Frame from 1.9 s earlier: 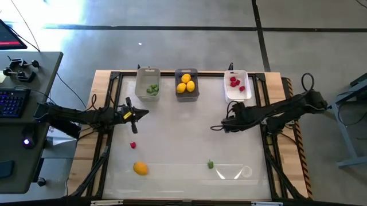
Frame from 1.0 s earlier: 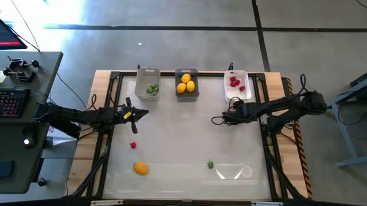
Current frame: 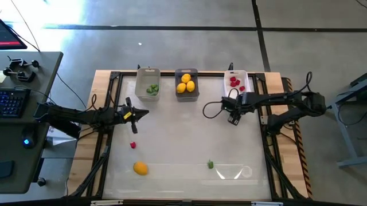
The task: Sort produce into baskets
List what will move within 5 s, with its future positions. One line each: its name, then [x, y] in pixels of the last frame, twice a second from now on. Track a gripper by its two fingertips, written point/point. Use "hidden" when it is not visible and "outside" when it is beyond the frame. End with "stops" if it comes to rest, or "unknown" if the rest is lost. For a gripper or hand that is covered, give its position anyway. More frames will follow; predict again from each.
robot's left gripper: [149, 112]/[149, 112] [149, 112]/[149, 112] [149, 112]/[149, 112] [149, 112]/[149, 112] [149, 112]/[149, 112] [149, 112]/[149, 112] [149, 112]/[149, 112] [149, 112]/[149, 112] [149, 112]/[149, 112] [149, 115]/[149, 115] [150, 125]/[150, 125]
robot's right gripper: [234, 113]/[238, 106] [234, 115]/[238, 108] [230, 116]/[233, 111] [195, 102]/[197, 96] [186, 91]/[188, 85] [189, 93]/[191, 88] [191, 91]/[195, 87] [190, 91]/[196, 86] [196, 86]/[197, 83] [204, 113]/[204, 113] [206, 128]/[206, 128]

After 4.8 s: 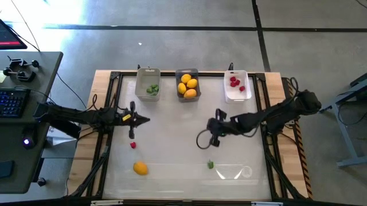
red strawberry: [133, 145] hidden hidden hidden hidden hidden hidden hidden [163, 141] [175, 135] [177, 134]
robot's left gripper: [150, 119]/[150, 119] [150, 137]/[150, 137] [139, 150]/[139, 152] [134, 145]/[134, 152] [133, 141]/[134, 148] [131, 141]/[132, 149] [138, 141]/[138, 146] [139, 145]/[139, 145] [163, 141]/[163, 142] [173, 136]/[173, 136] [173, 136]/[173, 136]
robot's right gripper: [207, 127]/[207, 127] [206, 127]/[206, 127] [206, 128]/[206, 128] [206, 128]/[206, 128] [206, 128]/[206, 128] [206, 128]/[206, 128] [206, 128]/[206, 128] [206, 128]/[206, 128] [198, 131]/[198, 131] [186, 135]/[186, 129] [180, 138]/[180, 131]

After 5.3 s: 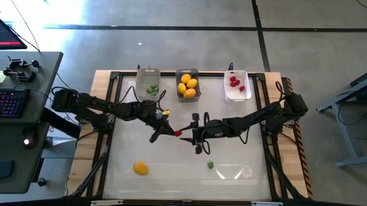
red strawberry: [178, 133] [181, 134] [193, 114] [228, 81] hidden hidden [231, 93] stops
robot's left gripper: [175, 134]/[175, 134] [178, 135]/[178, 135] [178, 125]/[177, 130] stops
robot's right gripper: [180, 138]/[180, 131] [181, 135]/[181, 131] [191, 116]/[192, 113] [227, 84]/[229, 83] [232, 86]/[234, 85] [231, 89]/[236, 85] [221, 117]/[223, 112] [219, 159]/[219, 153] [212, 170]/[211, 160] [212, 168]/[211, 161] [211, 164]/[210, 161]

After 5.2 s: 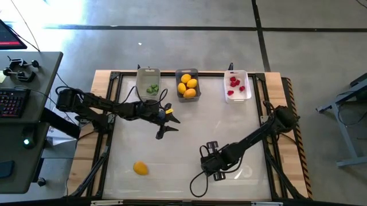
small green pepper: hidden hidden hidden hidden hidden hidden [164, 113] [155, 98] [150, 90] stops
robot's left gripper: [180, 123]/[178, 130] [180, 123]/[179, 129] [175, 120]/[175, 126] [174, 118]/[173, 123] [174, 118]/[173, 123] [164, 112]/[164, 117] [152, 104]/[152, 110] [149, 101]/[150, 106] stops
robot's right gripper: [210, 162]/[210, 162] [207, 150]/[207, 150] [206, 147]/[206, 147] [207, 153]/[204, 146] [208, 152]/[205, 147] [199, 143]/[198, 141] [168, 119]/[168, 116] [154, 98]/[155, 95] [153, 91]/[155, 88] stops

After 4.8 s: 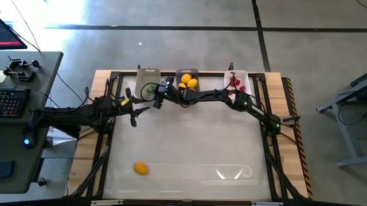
orange mango: [140, 168] [140, 168] [140, 168] [140, 168] [140, 168] [141, 169] [144, 170] [147, 170] [159, 142] [173, 106] [182, 90]
robot's left gripper: [149, 101]/[150, 106] [149, 106]/[150, 111] [152, 118]/[151, 123] [146, 145]/[146, 146] [139, 161]/[137, 167] [140, 162]/[137, 171] [145, 165]/[141, 174] [146, 165]/[143, 172] [150, 148]/[148, 153] [168, 105]/[169, 109] [177, 85]/[178, 90]
robot's right gripper: [152, 93]/[156, 86] [158, 92]/[158, 92] [175, 102]/[175, 102] [181, 104]/[181, 104] [182, 105]/[182, 105] [182, 105]/[182, 105] [182, 105]/[182, 105] [182, 105]/[182, 105] [185, 104]/[185, 104] [198, 99]/[198, 99] [205, 98]/[205, 98]

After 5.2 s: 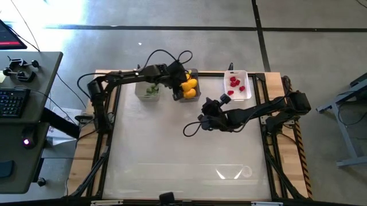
orange mango: [185, 86] [184, 90] [184, 92] stops
robot's left gripper: [180, 85]/[182, 90] [180, 86]/[182, 93] [184, 88]/[185, 94] [183, 85]/[184, 91] [171, 89]/[171, 93] [168, 92]/[169, 96] stops
robot's right gripper: [207, 98]/[207, 98] [207, 98]/[207, 98] [207, 99]/[207, 99] [195, 94]/[195, 94] [191, 91]/[191, 91] [189, 103]/[189, 103] [187, 100]/[187, 100] [184, 99]/[184, 99] [181, 99]/[181, 99] [180, 104]/[180, 104] [203, 105]/[203, 105]

